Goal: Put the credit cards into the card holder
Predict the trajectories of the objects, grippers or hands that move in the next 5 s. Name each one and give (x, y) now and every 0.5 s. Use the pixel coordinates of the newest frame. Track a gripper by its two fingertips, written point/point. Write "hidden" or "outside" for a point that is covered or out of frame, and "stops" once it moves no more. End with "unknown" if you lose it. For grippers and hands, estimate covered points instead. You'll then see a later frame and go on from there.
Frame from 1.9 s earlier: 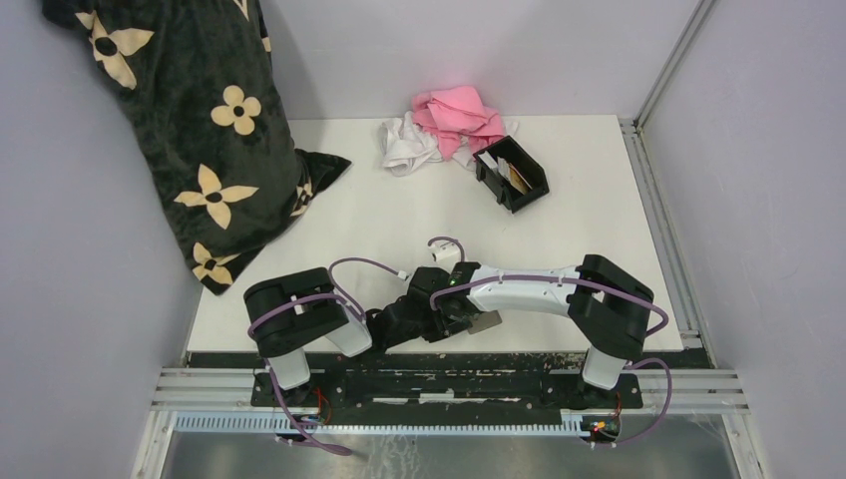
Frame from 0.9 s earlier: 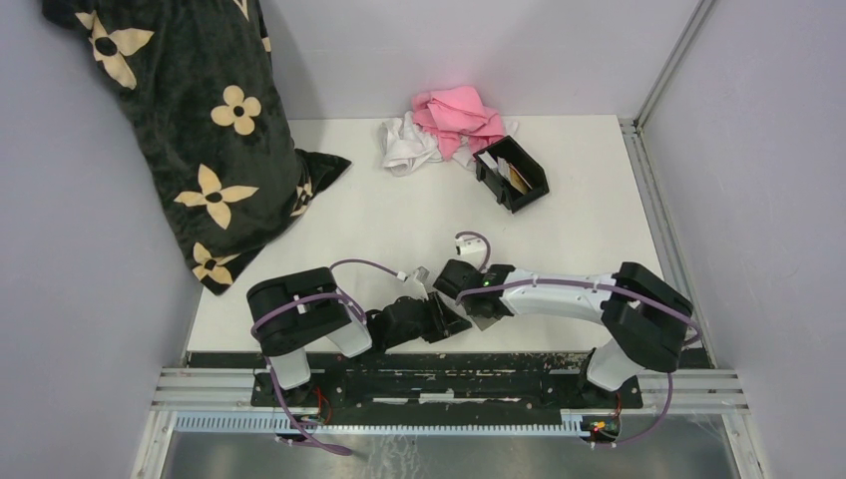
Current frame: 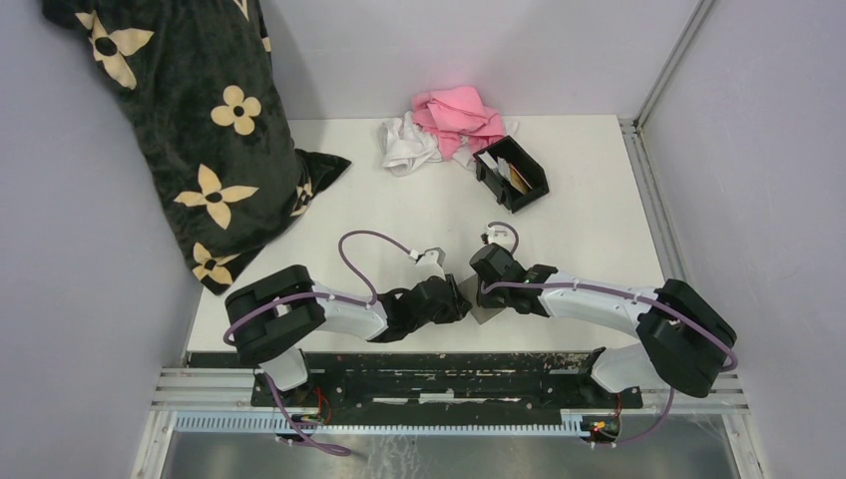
robot's right gripper: (478, 297)/(480, 297) (476, 293)/(481, 293) (481, 288)/(487, 286) (488, 292)/(496, 289) (486, 290)/(493, 287) (490, 287)/(490, 287) (489, 288)/(489, 288) (488, 291)/(488, 291) stops

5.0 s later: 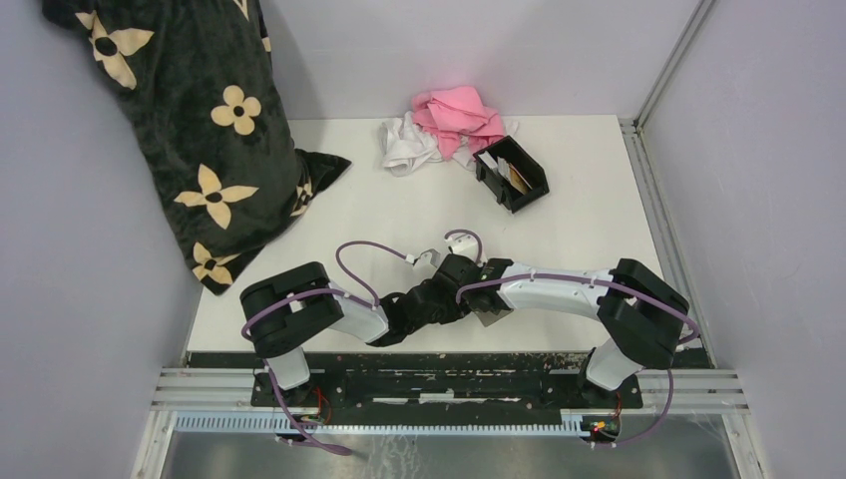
gray card holder: (488, 300) (491, 298) (495, 296) (497, 294) (500, 292) (503, 291) (509, 294) stops
robot's left gripper: (469, 304)/(476, 302) (471, 303)/(478, 301) (472, 303)/(479, 301) (472, 297)/(481, 296) (475, 290)/(485, 289) stops
robot's right gripper: (487, 295)/(487, 295) (490, 294)/(490, 294) (495, 291)/(495, 291) (495, 289)/(495, 289) (498, 287)/(498, 287) (500, 286)/(500, 286) (505, 287)/(507, 288) (505, 291)/(511, 292) (503, 285)/(509, 287) (516, 277)/(531, 280) (530, 285)/(547, 291)

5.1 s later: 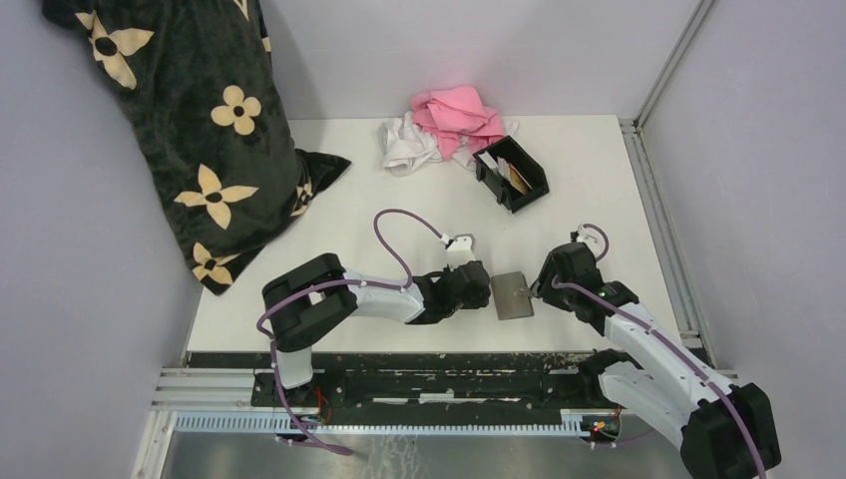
robot's left gripper: (479, 291)/(489, 291) (481, 290)/(491, 290) (490, 288)/(500, 288) stops
robot's right gripper: (532, 287)/(548, 294) (529, 285)/(543, 292) (526, 284)/(540, 292) (526, 289)/(539, 297) (523, 289)/(536, 297) (521, 288)/(534, 296) (520, 286)/(533, 294) (520, 286)/(533, 294) stops

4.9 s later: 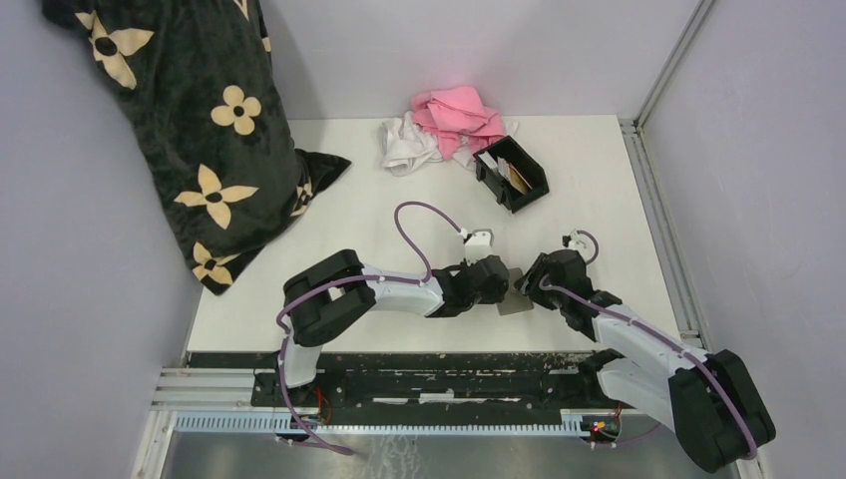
gray card holder: (512, 291) (507, 289) (498, 286) (489, 284) (484, 284) (480, 287) (473, 293) (467, 298) stops
robot's left gripper: (493, 287)/(503, 287) (490, 287)/(501, 286) (480, 283)/(490, 283) (472, 280)/(483, 280) (470, 280)/(481, 279) (464, 279)/(474, 278) (455, 278)/(466, 277) (449, 269)/(460, 267) (432, 280)/(442, 278) (429, 290)/(437, 289) (433, 292)/(440, 291)
robot's right gripper: (515, 284)/(528, 291) (513, 282)/(525, 289) (503, 277)/(514, 283) (495, 278)/(507, 283) (493, 278)/(505, 283) (487, 279)/(498, 283) (477, 285)/(493, 289) (476, 296)/(496, 298) (488, 292)/(497, 293) (497, 310)/(497, 310) (482, 300)/(482, 300)

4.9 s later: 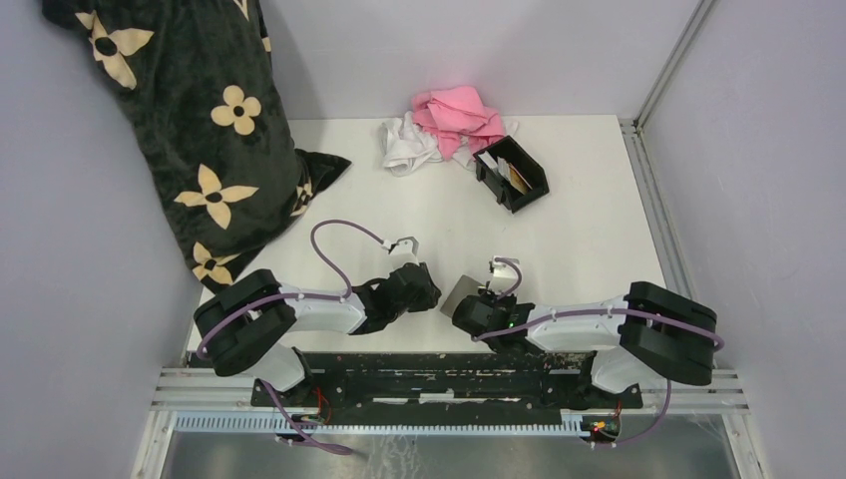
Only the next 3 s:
gray card holder: (464, 300) (452, 292) (443, 284) stops
robot's left gripper: (432, 292)/(439, 291) (428, 288)/(435, 287) (420, 281)/(428, 278) (405, 265)/(417, 262) (364, 238)/(382, 232) (330, 246)/(364, 233) (323, 242)/(356, 229)
robot's right gripper: (487, 304)/(487, 304) (473, 290)/(473, 290) (464, 277)/(464, 277) (463, 273)/(474, 273) (500, 250)/(532, 252) (529, 257)/(570, 263) (535, 256)/(576, 262)

